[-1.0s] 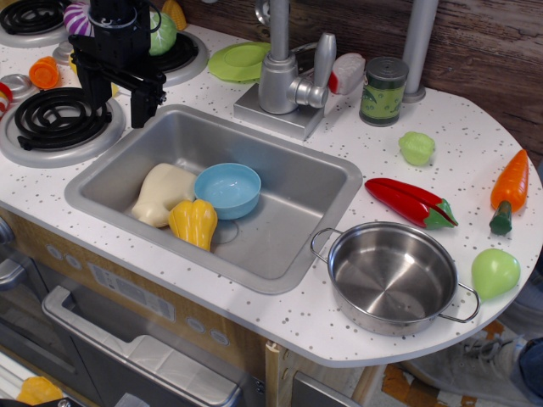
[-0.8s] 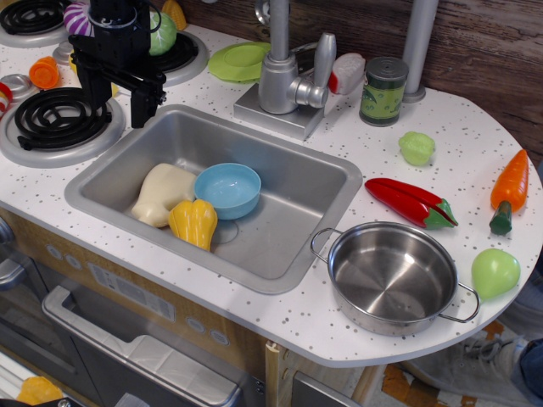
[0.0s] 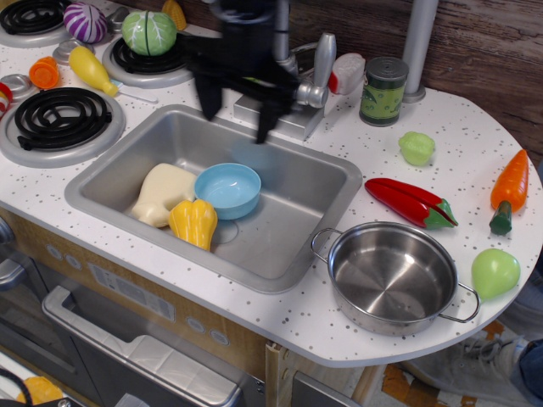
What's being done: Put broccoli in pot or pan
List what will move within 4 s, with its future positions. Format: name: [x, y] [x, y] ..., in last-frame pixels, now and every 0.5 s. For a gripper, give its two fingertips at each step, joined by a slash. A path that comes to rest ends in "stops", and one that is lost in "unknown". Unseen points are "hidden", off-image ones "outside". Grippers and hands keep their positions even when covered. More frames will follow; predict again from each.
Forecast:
light green toy broccoli: [417, 148] [417, 148] [417, 148] [417, 148] [415, 147] [411, 147] [360, 120] [320, 102] [373, 149]
black two-finger gripper: [210, 119]/[260, 142] [330, 105]/[385, 127] [377, 112]/[429, 130] [392, 126]/[442, 142] [388, 142]/[436, 156] [387, 150]/[430, 162] [335, 123]/[379, 136] [292, 105]/[341, 119] [339, 157]/[400, 166]

